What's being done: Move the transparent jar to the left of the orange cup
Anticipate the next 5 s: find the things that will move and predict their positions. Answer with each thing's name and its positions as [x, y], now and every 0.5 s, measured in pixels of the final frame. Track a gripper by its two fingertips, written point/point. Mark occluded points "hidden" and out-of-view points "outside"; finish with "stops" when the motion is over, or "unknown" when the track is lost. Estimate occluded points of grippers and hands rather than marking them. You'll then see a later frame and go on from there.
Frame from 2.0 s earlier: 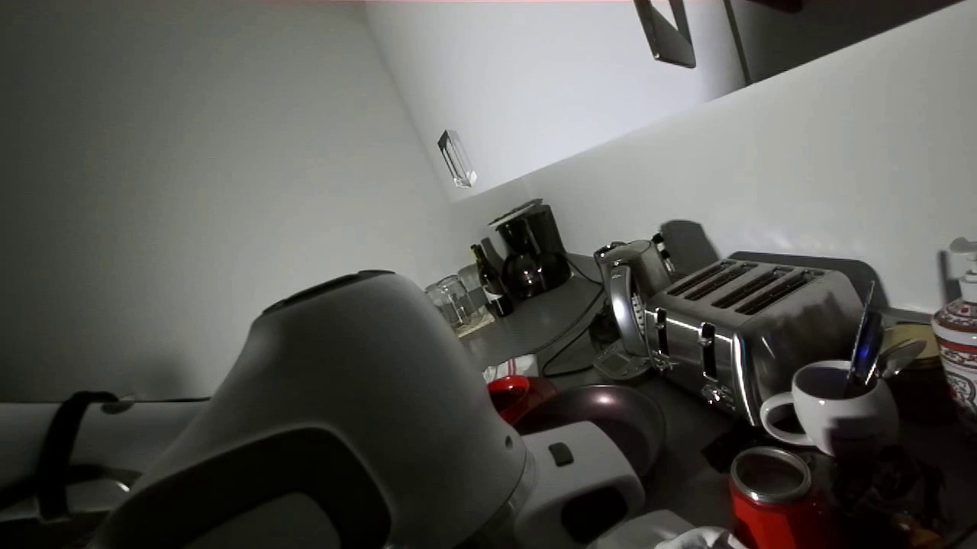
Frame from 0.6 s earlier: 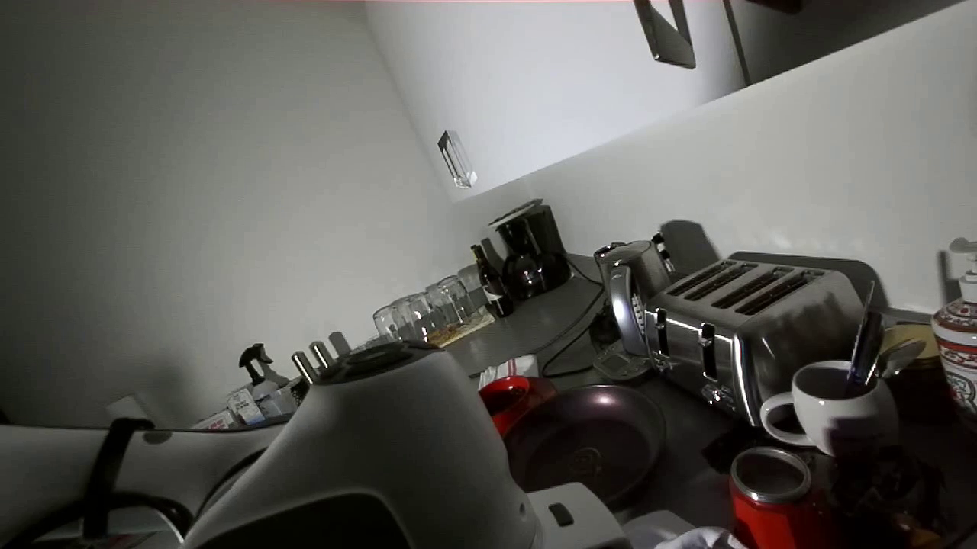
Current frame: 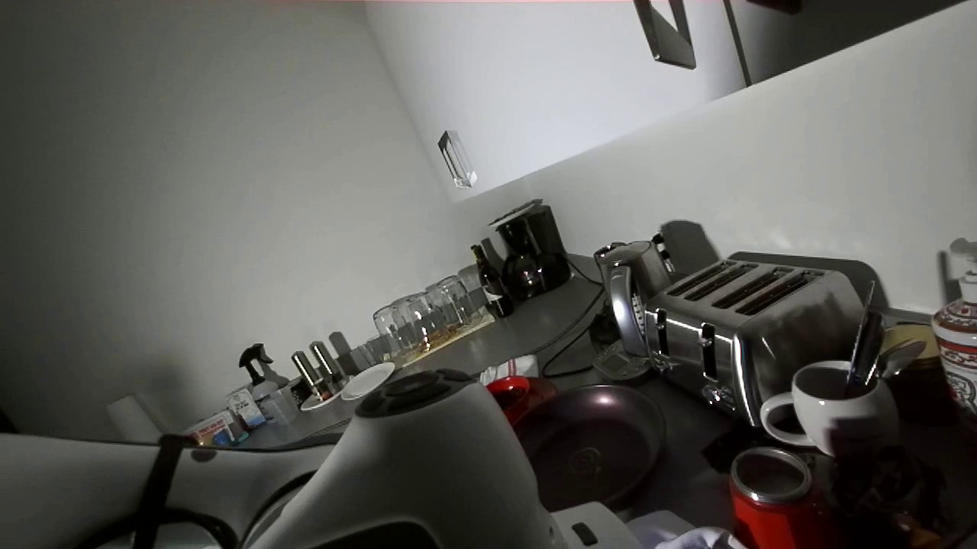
transparent plastic measuring jar: hidden hidden hidden hidden hidden hidden [567, 540] [544, 495] [567, 466] [592, 440] [632, 450]
gripper: outside outside outside outside outside outside outside [515, 493]/[510, 493] [535, 458]/[531, 457] [561, 426]/[557, 425] [604, 436]/[600, 435]

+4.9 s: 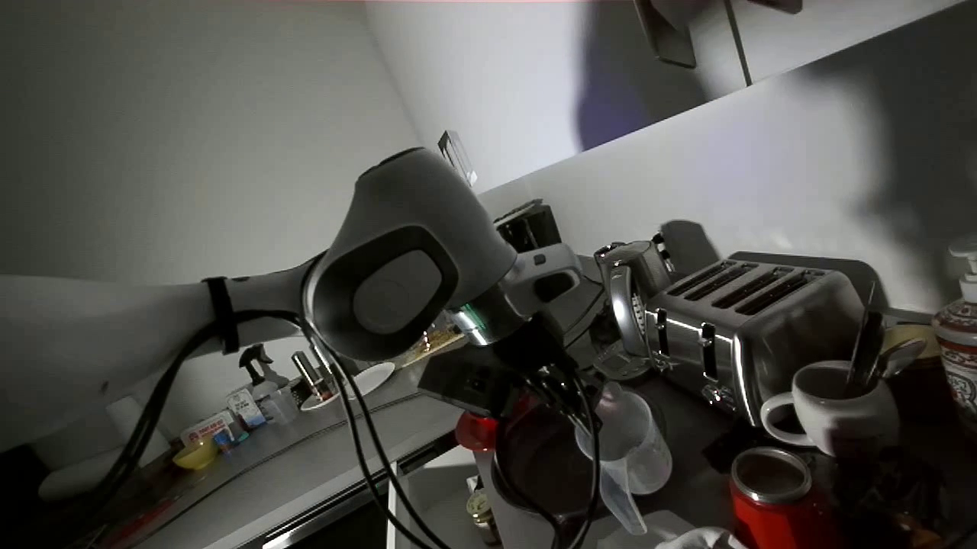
transparent plastic measuring jar: [626, 448] [670, 458] [665, 452] [655, 445] [678, 480] [682, 475] [656, 445] [661, 443] [669, 440] [692, 449] [707, 470]
gripper: [598, 434]/[593, 432] [642, 446]/[638, 445] [635, 427]/[631, 426] [624, 425]/[621, 424] [652, 463]/[648, 462] [658, 462]/[654, 460] [633, 433]/[629, 432] [634, 433]/[631, 432] [646, 425]/[643, 423] [671, 426]/[668, 423] [689, 448]/[686, 445]

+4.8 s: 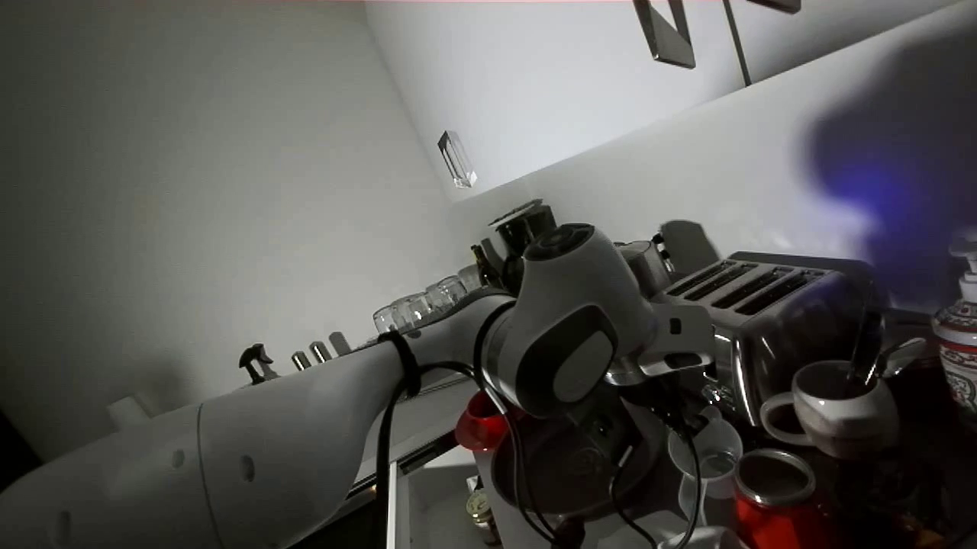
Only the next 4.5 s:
gripper: [686, 440]/[683, 438] [689, 452]/[686, 450] [692, 455]/[678, 443] [703, 463]/[662, 429] [695, 428]/[646, 393] [660, 376]/[610, 350] [639, 401]/[586, 378] [614, 471]/[553, 446] outside/[506, 543] outside

